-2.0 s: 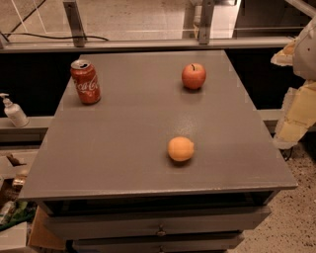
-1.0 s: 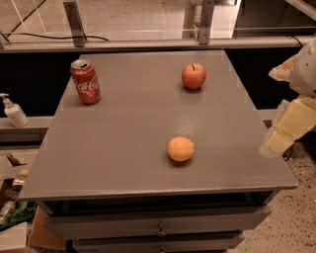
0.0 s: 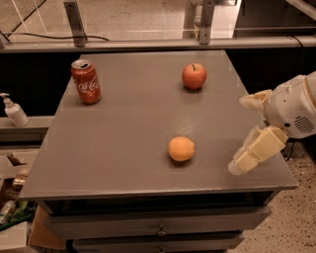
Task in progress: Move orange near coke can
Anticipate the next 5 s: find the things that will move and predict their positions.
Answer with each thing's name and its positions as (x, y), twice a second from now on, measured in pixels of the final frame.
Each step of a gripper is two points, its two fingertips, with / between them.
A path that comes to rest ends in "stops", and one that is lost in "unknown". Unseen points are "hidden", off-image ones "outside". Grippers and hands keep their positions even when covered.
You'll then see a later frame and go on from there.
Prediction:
orange: (181, 149) (181, 149) (181, 149) (181, 149) (181, 149) (181, 149) (181, 149) (180, 146) (179, 138) (179, 130) (172, 125)
white robot gripper with yellow fingers: (232, 169)/(240, 100) (227, 169)/(236, 100) (223, 169)/(235, 101) (208, 172)/(223, 104) (191, 173)/(209, 109) (180, 174)/(201, 114) (172, 170)/(193, 119) (169, 156)/(181, 128) (168, 147)/(179, 122) (166, 138)/(177, 117) (160, 132)/(171, 112)

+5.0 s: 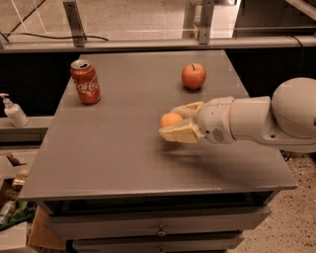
orange: (172, 125) (158, 113) (145, 103) (133, 101) (122, 98) (111, 96) (105, 97) (102, 100) (100, 102) (100, 100) (101, 99)
white robot gripper with yellow fingers: (160, 132)/(171, 112) (146, 120)/(157, 101) (133, 109)/(144, 92) (122, 106)/(133, 90) (111, 103)/(122, 88) (99, 101)/(111, 86) (93, 102)/(106, 86) (90, 105)/(103, 89) (88, 107)/(101, 91) (87, 109)/(106, 87) (82, 122)/(118, 78)

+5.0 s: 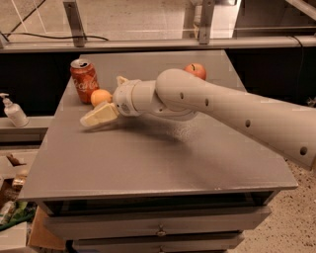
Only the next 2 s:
white robot gripper with yellow fingers: (82, 122)/(118, 78) (90, 122)/(126, 77) (107, 124)/(142, 77) (135, 129)/(170, 82) (165, 134)/(198, 92)

